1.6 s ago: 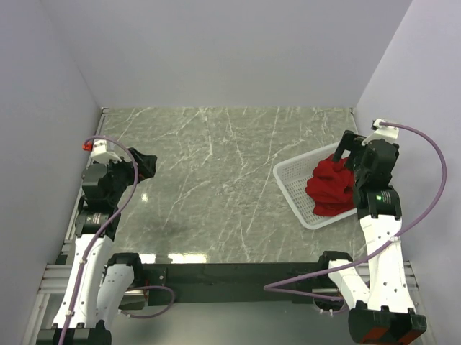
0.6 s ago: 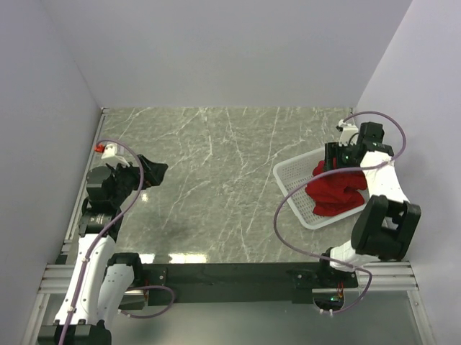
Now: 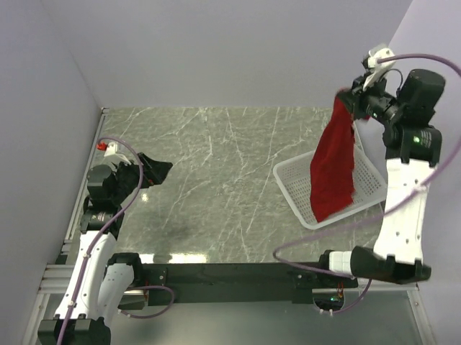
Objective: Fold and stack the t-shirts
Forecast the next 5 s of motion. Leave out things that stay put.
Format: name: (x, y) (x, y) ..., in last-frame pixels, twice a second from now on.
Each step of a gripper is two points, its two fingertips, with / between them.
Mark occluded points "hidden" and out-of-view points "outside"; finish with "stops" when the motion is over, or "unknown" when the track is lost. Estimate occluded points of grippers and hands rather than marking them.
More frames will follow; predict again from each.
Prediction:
red t-shirt: (334, 160) (292, 174) (250, 188) (243, 190) (245, 190) (247, 186) (251, 138) (228, 130) (226, 172) (225, 181) (223, 189)
robot's left gripper: (153, 166)/(171, 163) (151, 167)/(169, 165) (147, 167)/(166, 165) (179, 174)/(194, 171) (225, 186)/(239, 185) (241, 176)/(241, 176) (214, 98)/(214, 98) (185, 119)/(185, 119) (168, 189)/(186, 183) (178, 188)/(194, 181) (171, 189)/(183, 180)
robot's right gripper: (338, 93)/(338, 93) (297, 42)/(297, 42) (242, 118)/(242, 118) (245, 141)/(245, 141) (252, 138)/(252, 138) (260, 127)/(260, 127) (275, 53)/(275, 53) (248, 116)/(248, 116) (248, 227)/(245, 207) (246, 171)/(254, 158) (248, 171)/(257, 161)

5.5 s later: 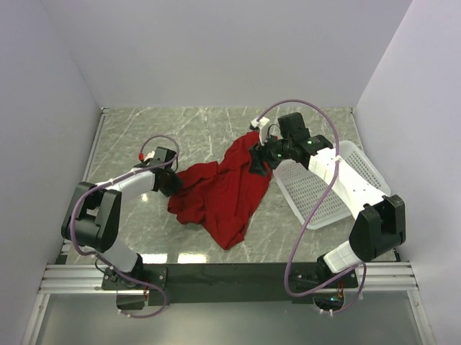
white plastic basket: (331, 184) (331, 184) (331, 184) (339, 180) (327, 160) (333, 150) (339, 141) (344, 136) stops
robot's left gripper: (175, 191)/(180, 187) (172, 182)/(172, 182) (155, 179)/(171, 169) (147, 175)/(165, 163) (144, 177)/(162, 165) (148, 179)/(166, 167) (152, 177)/(169, 166) (165, 181)/(180, 172) (155, 176)/(172, 165) (146, 178)/(164, 166) (149, 174)/(168, 165)
robot's right gripper: (249, 171)/(258, 161) (255, 168)/(264, 158) (279, 180)/(293, 170) (289, 198)/(295, 193) (307, 196)/(308, 193) (336, 181)/(336, 177) (332, 169)/(337, 149) (244, 172)/(248, 158) (211, 172)/(220, 167) (202, 176)/(210, 177) (201, 174)/(201, 174)

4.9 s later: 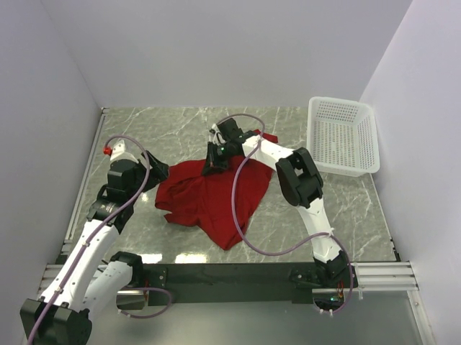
robot's left gripper: (149, 175)/(167, 166) (152, 169)/(172, 164) (154, 169)/(174, 166) (163, 164)/(184, 170) (181, 165)/(197, 179) (180, 165)/(195, 175) (178, 169)/(188, 174) (181, 167)/(189, 171) (183, 169)/(183, 169) (176, 160)/(176, 160) (166, 158)/(166, 158)
robot's right gripper: (202, 175)/(202, 175) (201, 168)/(203, 169) (203, 169)/(204, 169) (209, 156)/(209, 156) (206, 149)/(206, 149) (208, 147)/(208, 147) (209, 145)/(209, 145) (213, 144)/(213, 144) (213, 144)/(213, 144) (213, 145)/(213, 145) (213, 146)/(214, 148)

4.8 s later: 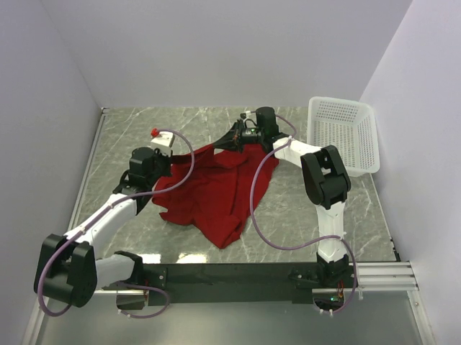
robot's left gripper: (171, 157)/(171, 157) (157, 149)/(157, 149) (144, 134)/(144, 134) (153, 162)/(164, 157) (158, 164)/(165, 159) (159, 163)/(165, 159) (159, 164)/(165, 160) (161, 165)/(166, 162) (162, 167)/(163, 167) (160, 168)/(160, 168) (161, 157)/(161, 157)
robot's right gripper: (213, 145)/(213, 145) (217, 146)/(220, 151) (250, 126)/(258, 122) (251, 149)/(257, 145) (252, 157)/(259, 153) (255, 155)/(261, 152) stops

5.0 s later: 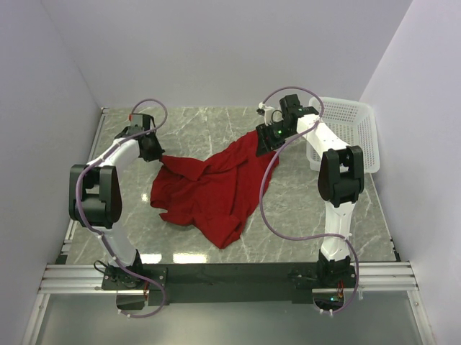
red t-shirt: (214, 188) (213, 187) (211, 186) (206, 182) (201, 181) (197, 182) (197, 182) (198, 182) (200, 181) (199, 188) (198, 196)
robot's left gripper: (161, 157)/(161, 157) (158, 150)/(158, 150) (150, 143)/(150, 143) (137, 131)/(137, 131) (126, 117)/(126, 117) (118, 117)/(118, 117) (119, 117)/(119, 117) (119, 118)/(119, 118) (121, 121)/(121, 121) (123, 129)/(123, 129) (129, 147)/(129, 147)
robot's right gripper: (257, 155)/(263, 152) (261, 136)/(269, 133) (266, 140)/(276, 138) (264, 140)/(273, 139) (259, 142)/(267, 140) (258, 143)/(266, 140) (256, 149)/(264, 145) (261, 143)/(262, 142) (260, 133)/(260, 133) (268, 149)/(268, 149) (269, 203)/(271, 201)

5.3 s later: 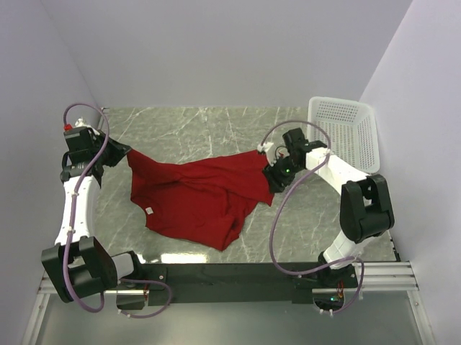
red t-shirt: (199, 197) (199, 197) (199, 194) (205, 171) (237, 125) (223, 163) (208, 201) (214, 189) (217, 181) stops
robot's left gripper: (129, 147)/(129, 147) (129, 147)/(129, 147) (129, 147)/(129, 147) (105, 95)/(105, 95) (35, 42)/(35, 42) (13, 39)/(13, 39) (113, 110)/(113, 110) (142, 116)/(142, 116) (141, 109)/(141, 109) (143, 109)/(143, 109) (140, 114)/(147, 104)
robot's right gripper: (270, 193)/(276, 185) (266, 207)/(272, 198) (269, 199)/(269, 199) (298, 98)/(298, 98) (396, 45)/(396, 45) (406, 49)/(406, 49) (279, 111)/(279, 111) (272, 117)/(272, 117) (275, 104)/(275, 104) (275, 106)/(275, 106) (267, 109)/(280, 104)

